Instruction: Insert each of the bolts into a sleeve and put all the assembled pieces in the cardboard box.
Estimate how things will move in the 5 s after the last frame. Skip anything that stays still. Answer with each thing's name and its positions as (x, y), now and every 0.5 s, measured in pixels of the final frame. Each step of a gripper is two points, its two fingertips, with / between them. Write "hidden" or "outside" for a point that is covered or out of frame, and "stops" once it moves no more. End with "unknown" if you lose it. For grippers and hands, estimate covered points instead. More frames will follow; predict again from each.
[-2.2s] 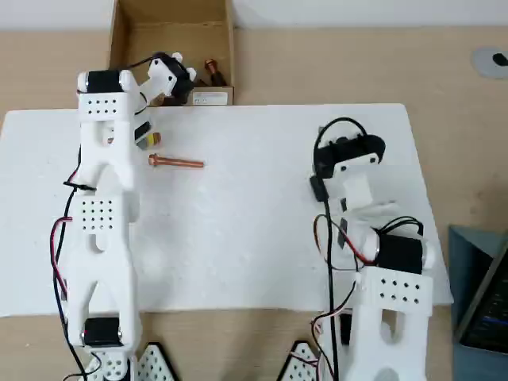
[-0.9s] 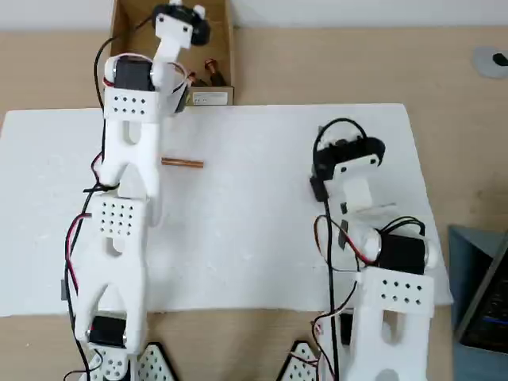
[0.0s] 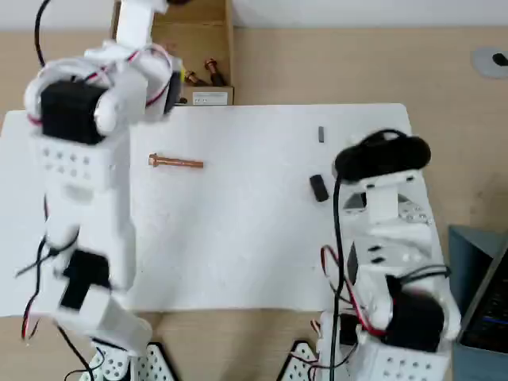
copper bolt: hidden (141, 154) (145, 170) (150, 187) (155, 203) (173, 211) (183, 214) (186, 220) (183, 215) (185, 224) (190, 239)
black sleeve: hidden (356, 183) (309, 199) (262, 215) (214, 231) (202, 241) (204, 243) stops
left gripper: (165, 72)/(179, 71) (139, 143)/(153, 143) (140, 160)/(153, 158) (140, 176)/(152, 173) (141, 193)/(152, 188) (160, 198)/(171, 194) (169, 204)/(185, 200) (171, 210)/(188, 209) (166, 202)/(184, 201) (168, 214)/(187, 214) (174, 234)/(192, 233)
right gripper: (367, 151)/(383, 149) (348, 189)/(365, 186) (303, 206)/(318, 200) (257, 222)/(271, 214) (211, 239)/(224, 228) (197, 248)/(210, 235) stops

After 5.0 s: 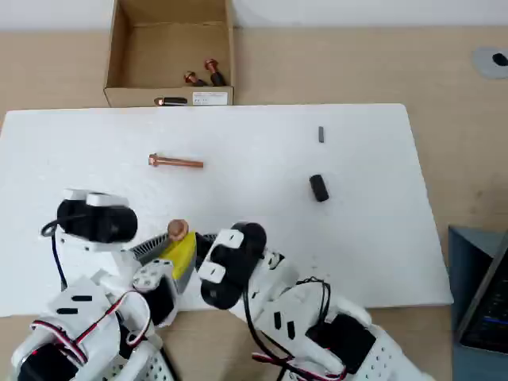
copper bolt: (190, 239) (202, 241) (206, 242) (240, 214) hidden hidden hidden hidden hidden hidden (223, 79)
black sleeve: (202, 245) (206, 244) (209, 243) (241, 216) hidden hidden hidden hidden hidden hidden (223, 79)
copper bolt with black sleeve: (216, 75) (216, 75) (216, 75) (216, 75) hidden hidden hidden hidden (208, 78) (206, 78) (202, 78)
left gripper: (174, 234)/(192, 233) (186, 237)/(206, 241) (162, 224)/(188, 226) (120, 212)/(124, 213) (117, 216)/(122, 217) (115, 221)/(121, 222) (113, 225)/(119, 226) stops
right gripper: (197, 252)/(210, 237) (200, 250)/(213, 236) (202, 250)/(215, 236) (233, 222)/(249, 214) (227, 172)/(242, 165) (221, 122)/(234, 116) (214, 72)/(227, 67) (215, 75)/(229, 70) (216, 78)/(230, 73) (227, 77)/(242, 72) (245, 74)/(261, 69)

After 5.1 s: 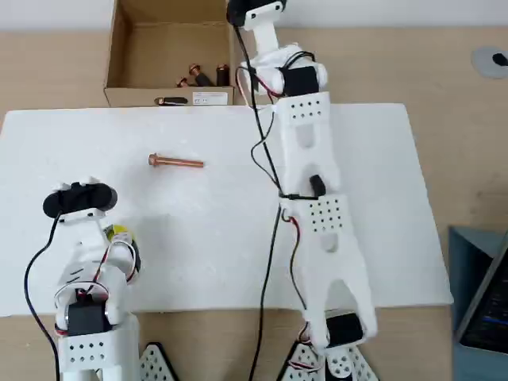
black sleeve: (319, 188) (319, 188) hidden hidden (319, 188) (319, 188) (319, 188) (320, 183) (321, 179) hidden (343, 194)
left gripper: (113, 225)/(119, 226) (113, 225)/(119, 226) (113, 225)/(119, 226) (113, 225)/(119, 226) (113, 225)/(119, 226) (113, 225)/(119, 226) (113, 225)/(119, 226) (114, 225)/(120, 226) (114, 225)/(121, 225) (116, 225)/(122, 225) (109, 216)/(116, 217)
right gripper: (248, 73)/(265, 68) (263, 79)/(279, 75) (282, 89)/(300, 85) (299, 135)/(321, 132) (309, 180)/(332, 177) (310, 186)/(330, 182) (311, 191)/(327, 187) (312, 186)/(328, 181) (313, 181)/(329, 176) (331, 168)/(347, 167) (335, 189)/(352, 189)

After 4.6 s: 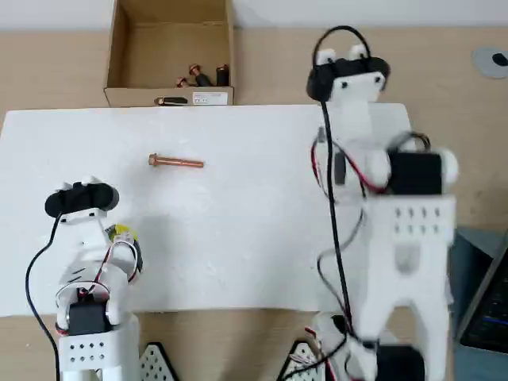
copper bolt: (175, 162) (175, 162) (175, 162) (175, 162) (175, 162) (175, 162) (176, 166) (174, 168) (171, 173) (168, 182) (165, 192)
black sleeve: hidden (343, 194) (370, 195) (374, 197) (377, 199) (375, 201) (375, 202) (375, 202) (378, 199) (379, 202) (376, 205)
left gripper: (116, 225)/(122, 225) (107, 214)/(114, 214) (116, 159)/(113, 176) (141, 155)/(131, 174) (163, 152)/(146, 171) (169, 156)/(152, 169) (174, 161)/(158, 172) (172, 163)/(161, 170) (170, 165)/(160, 172) (165, 168)/(159, 176) (158, 171)/(160, 177)
right gripper: (334, 166)/(351, 165) (335, 194)/(352, 194) (362, 194)/(379, 197) (366, 196)/(383, 200) (369, 198)/(386, 202) (367, 199)/(384, 203) (367, 201)/(384, 205) (367, 201)/(383, 205) (371, 197)/(387, 201) (371, 202)/(388, 205) (367, 207)/(385, 209)

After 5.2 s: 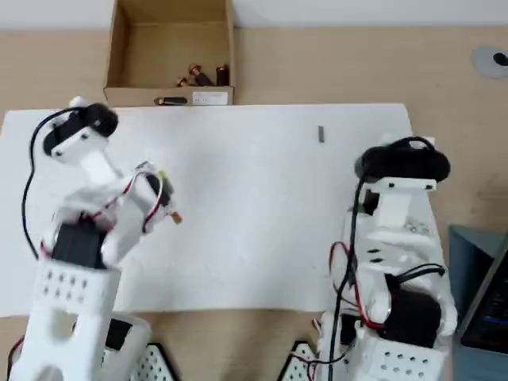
copper bolt: (160, 196) (180, 203) (189, 209) (190, 214) (190, 219) (193, 229) (205, 239) (214, 242) (230, 234) (279, 202) (278, 159)
black sleeve: (371, 203) (312, 203) (271, 216) (241, 237) (216, 254) (216, 254) (218, 250) (221, 247) (232, 236) (280, 204) (279, 161)
left gripper: (155, 171)/(163, 175) (170, 189)/(183, 187) (176, 199)/(192, 195) (177, 204)/(193, 201) (177, 210)/(194, 207) (180, 222)/(198, 219) (188, 233)/(211, 233) (189, 225)/(217, 229) (149, 205)/(156, 206) (112, 212)/(118, 213) (122, 218)/(129, 219)
right gripper: (362, 206)/(379, 207) (304, 210)/(321, 204) (264, 224)/(280, 214) (234, 245)/(249, 232) (211, 261)/(225, 247) (210, 261)/(224, 247) (212, 256)/(226, 242) (214, 255)/(228, 240) (225, 243)/(240, 231) (271, 211)/(289, 202) (269, 168)/(287, 159)

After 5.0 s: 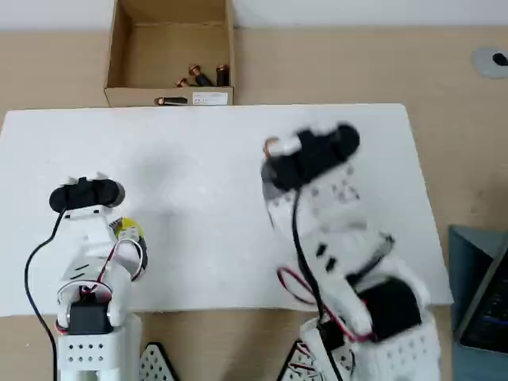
copper bolt: (278, 159) hidden hidden hidden hidden hidden (210, 71) stops
black sleeve: (279, 161) hidden hidden hidden hidden hidden (211, 71) stops
right gripper: (269, 168)/(287, 159) (223, 78)/(240, 69) (216, 57)/(230, 49) (210, 65)/(223, 57) (204, 69)/(218, 60) (203, 68)/(221, 57) (210, 57)/(231, 45) (240, 47)/(263, 34) (282, 42)/(306, 30) (312, 66)/(335, 56) (323, 137)/(340, 129)

